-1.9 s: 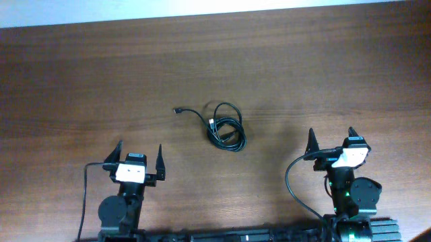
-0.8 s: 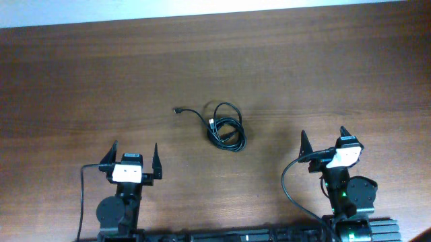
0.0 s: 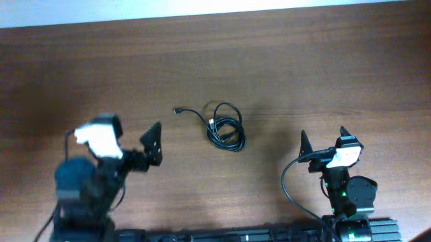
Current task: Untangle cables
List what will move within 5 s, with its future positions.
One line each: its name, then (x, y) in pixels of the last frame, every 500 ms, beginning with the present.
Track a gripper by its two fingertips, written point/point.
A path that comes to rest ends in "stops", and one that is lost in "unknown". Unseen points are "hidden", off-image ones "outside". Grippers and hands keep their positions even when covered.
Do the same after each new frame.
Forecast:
black cable: (227, 130) (227, 130) (220, 128) (213, 140) (213, 138) (213, 137) (213, 130) (218, 132) (218, 141) (219, 138) (212, 124)
long black cable: (226, 133) (226, 133) (218, 130) (209, 142) (209, 141) (209, 139) (210, 133) (216, 134) (218, 143) (219, 141) (212, 126)
short black cable: (217, 128) (217, 128) (212, 121) (215, 133) (214, 131) (213, 130) (213, 124) (217, 123) (215, 130) (215, 130) (209, 122)
robot's left gripper: (120, 123)/(157, 125) (200, 138)/(212, 129) (208, 134)/(210, 134) (174, 140)/(207, 137) (186, 148)/(198, 143) (191, 145)/(192, 145) (196, 128)/(196, 128) (200, 131)/(207, 129) (194, 137)/(207, 141) (203, 143)/(204, 143) (187, 131)/(187, 131)
robot's right gripper: (304, 132)/(339, 128) (304, 132)/(339, 128) (304, 132)/(339, 128) (292, 135)/(312, 133) (281, 140)/(304, 142) (264, 155)/(281, 162) (239, 147)/(252, 148) (220, 136)/(220, 136) (223, 142)/(223, 142) (224, 141)/(224, 140) (212, 148)/(223, 140)

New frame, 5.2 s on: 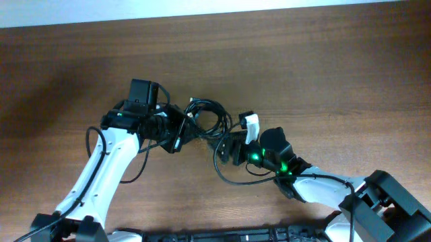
black cable: (209, 118) (209, 118) (208, 116) (206, 121) (212, 134) (215, 135) (218, 113) (221, 105) (221, 118) (213, 117) (205, 116)
long black cable: (209, 120) (210, 120) (209, 119) (206, 124) (211, 136) (213, 136) (218, 115) (222, 107) (221, 119) (214, 119) (206, 120)
short black cable: (206, 119) (207, 117) (205, 112) (202, 115) (206, 133) (209, 135) (211, 110) (215, 101) (220, 118) (211, 118) (202, 119)
robot's left gripper: (200, 133)/(200, 133) (202, 138)/(202, 138) (196, 111)/(196, 111) (189, 121)/(189, 121) (197, 128)/(197, 128) (193, 128)/(193, 128) (201, 113)/(201, 113) (199, 90)/(199, 90) (210, 117)/(210, 118) (206, 121)/(213, 124) (180, 125)/(180, 125)
robot's right gripper: (210, 140)/(224, 135) (221, 121)/(227, 120) (246, 134)/(246, 134) (219, 161)/(225, 146) (207, 160)/(215, 146) (212, 171)/(226, 148) (227, 152)/(228, 152) (231, 147)/(254, 131) (228, 120)/(230, 118) (226, 133)/(226, 133) (219, 138)/(230, 131)

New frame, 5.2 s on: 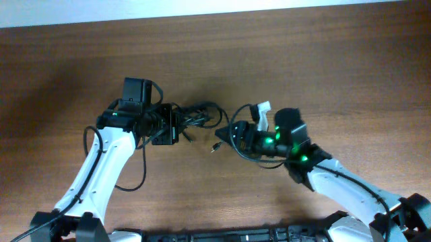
black cable: (202, 116) (213, 122) (206, 100) (213, 116) (195, 110) (170, 92) (186, 101) (229, 119) (247, 114) (239, 120) (300, 97)
long black cable: (204, 120) (213, 124) (209, 108) (211, 127) (196, 123) (175, 109) (187, 117) (220, 125) (240, 117) (221, 125) (224, 105)
short black cable: (199, 119) (208, 124) (203, 100) (212, 117) (195, 113) (171, 97) (186, 106) (226, 121) (244, 115) (231, 122) (250, 109)
robot's left gripper: (186, 126)/(186, 125) (201, 132)/(201, 132) (198, 88)/(198, 88) (207, 104)/(207, 103) (219, 108)/(219, 108) (154, 76)/(153, 76) (195, 101)/(196, 101) (214, 119)/(217, 120) (206, 111)/(219, 118) (194, 108)/(194, 108) (122, 116)/(122, 116)
robot's right gripper: (217, 133)/(227, 141) (224, 121)/(230, 130) (227, 148)/(227, 148) (214, 158)/(222, 147) (208, 136)/(208, 136) (201, 169)/(201, 168) (247, 133)/(253, 126) (236, 126)/(236, 125) (249, 119)/(249, 119) (244, 128)/(244, 128) (314, 72)/(314, 72)

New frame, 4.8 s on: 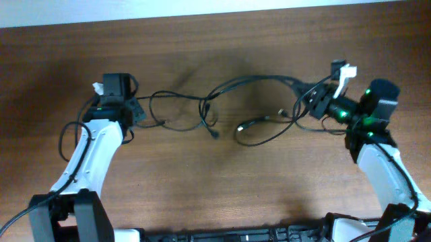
black cable: (283, 108) (285, 98) (253, 103) (244, 106) (244, 103) (297, 74) (377, 45) (405, 44) (402, 53) (397, 62) (388, 69)
long black cable: (205, 108) (230, 108) (233, 113) (232, 114) (224, 108) (209, 100) (205, 96) stops
short black cable: (244, 106) (249, 112) (247, 119) (249, 120) (253, 120) (244, 109) (239, 101) stops
robot's left gripper: (128, 115)/(128, 115) (158, 95)/(163, 93) (176, 103)/(202, 96) (189, 106)/(215, 102) (208, 112)/(217, 116) (149, 112)/(176, 111) (163, 122)/(192, 120) stops
robot's right gripper: (292, 87)/(292, 87) (262, 100)/(270, 98) (238, 79)/(255, 74) (217, 85)/(217, 85) (227, 82)/(227, 82) (327, 22)/(327, 22) outside (390, 28)/(390, 28) (375, 41)/(398, 64) outside/(417, 21) (360, 31)/(358, 61)

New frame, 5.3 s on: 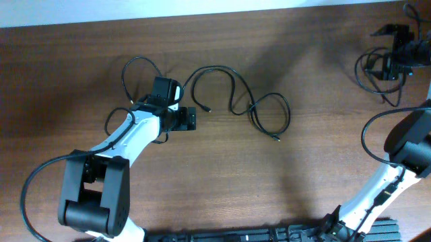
black cable: (381, 74) (379, 73) (364, 87) (374, 77) (412, 42) (392, 46) stops
long black cable: (205, 96) (205, 96) (205, 96) (205, 96) (205, 96) (205, 96) (265, 87) (325, 79) (385, 70) (394, 93) (403, 116)
robot's left gripper: (164, 122)/(193, 120) (164, 122)/(193, 120) (164, 121)/(193, 119) (164, 121)/(193, 119) (164, 120)/(193, 119) (161, 105)/(191, 103) (90, 116)/(124, 95) stops
robot's right gripper: (371, 37)/(367, 70) (391, 7)/(420, 13) (321, 78)/(349, 66) (342, 62)/(342, 62) (377, 27)/(399, 29) (264, 52)/(287, 49) (165, 77)/(182, 82) outside (413, 32)/(413, 32) outside (391, 54)/(414, 78)

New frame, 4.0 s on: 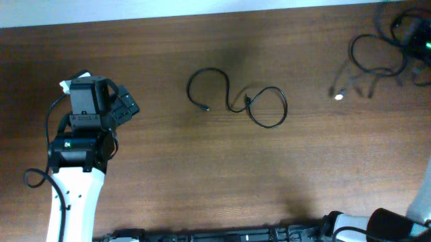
long black cable: (385, 70) (394, 93) (403, 116) (409, 131) stops
short black cable: (237, 98) (237, 98) (237, 98) (237, 98) (228, 98) (255, 75) (305, 38) (288, 52) (281, 58) stops
robot's right gripper: (413, 32)/(413, 32) outside (391, 54)/(414, 78) (235, 93)/(264, 94) (224, 98)/(251, 101) (278, 57)/(278, 57) (329, 1)/(329, 1) (287, 45)/(313, 42) (327, 44)/(368, 44) (326, 162)/(369, 159) (324, 162)/(364, 164)

